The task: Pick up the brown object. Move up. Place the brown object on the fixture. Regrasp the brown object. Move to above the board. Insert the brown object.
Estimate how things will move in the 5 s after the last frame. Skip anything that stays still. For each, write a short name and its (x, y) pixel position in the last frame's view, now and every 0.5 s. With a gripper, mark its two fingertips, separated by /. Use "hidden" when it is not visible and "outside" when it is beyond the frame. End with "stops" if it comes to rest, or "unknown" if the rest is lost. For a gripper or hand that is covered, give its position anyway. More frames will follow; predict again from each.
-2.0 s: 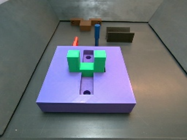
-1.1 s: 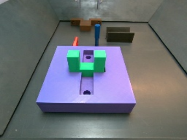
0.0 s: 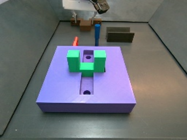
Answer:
brown T-shaped block: (86, 24) (86, 24) (86, 24) (86, 24) (86, 24) (86, 24) (86, 24) (86, 23) (86, 23) (86, 16) (92, 12)
gripper: (92, 23)/(76, 22) (91, 27)/(76, 26) (92, 28)/(78, 27) (93, 28)/(78, 27) (93, 28)/(78, 27) (89, 29)/(80, 28) (89, 28)/(82, 28) (89, 27)/(82, 27) (89, 28)/(82, 27) (88, 19)/(81, 19) (92, 18)/(85, 18)

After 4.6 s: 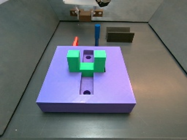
brown T-shaped block: (86, 15) (93, 12) (100, 9) (107, 5) (114, 1) (119, 1) (122, 4) (123, 10) (122, 19) (121, 26) (120, 30)
gripper: (88, 19)/(81, 18) (95, 17)/(87, 17) (104, 13)/(96, 13) (111, 8)/(102, 8) (119, 2)/(110, 2) (125, 1)/(116, 1) (129, 1)/(119, 2) (131, 5)/(121, 5) (129, 16)/(120, 15) (128, 26)/(119, 26) (127, 29)/(118, 28)

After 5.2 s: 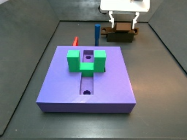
gripper: (132, 29)/(113, 28) (135, 19)/(115, 18) (136, 14)/(117, 12) (136, 13)/(117, 10) (139, 11)/(120, 10) (134, 14)/(114, 12) (133, 16)/(114, 15) (133, 20)/(113, 20) (132, 24)/(114, 25) (134, 28)/(116, 28) (133, 28)/(115, 28)

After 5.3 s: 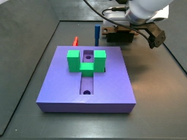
brown T-shaped block: (122, 30) (122, 30) (122, 30) (121, 30) (121, 29) (121, 29) (123, 18) (125, 5) hidden hidden hidden
gripper: (133, 28)/(115, 28) (132, 28)/(114, 28) (131, 29)/(113, 29) (128, 29)/(116, 29) (127, 28)/(119, 28) (127, 28)/(119, 27) (126, 29)/(118, 29) (132, 2)/(123, 1) outside outside outside

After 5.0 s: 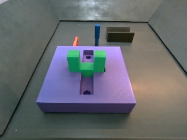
brown T-shaped block: hidden hidden hidden (94, 1) (93, 10) (90, 16) (91, 23) (90, 31) (86, 37) (85, 45) (86, 53)
gripper: outside outside outside outside outside outside (92, 2)/outside (88, 10)/(85, 5) (85, 18)/(86, 11) (85, 29)/(86, 22) (85, 40)/(86, 32)

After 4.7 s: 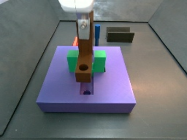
brown T-shaped block: (85, 49) (86, 55) (88, 62) (88, 63) (88, 63) (88, 63) (89, 63) (89, 63) (88, 64) (86, 64) (85, 64)
gripper: (84, 33)/(86, 26) (86, 43)/(88, 36) (88, 52)/(89, 44) (88, 52)/(89, 44) (88, 52)/(89, 44) (87, 52)/(87, 44) (88, 52)/(87, 44) (88, 52)/(88, 44) (87, 52)/(88, 44) (81, 53)/(83, 45) (81, 53)/(82, 45)

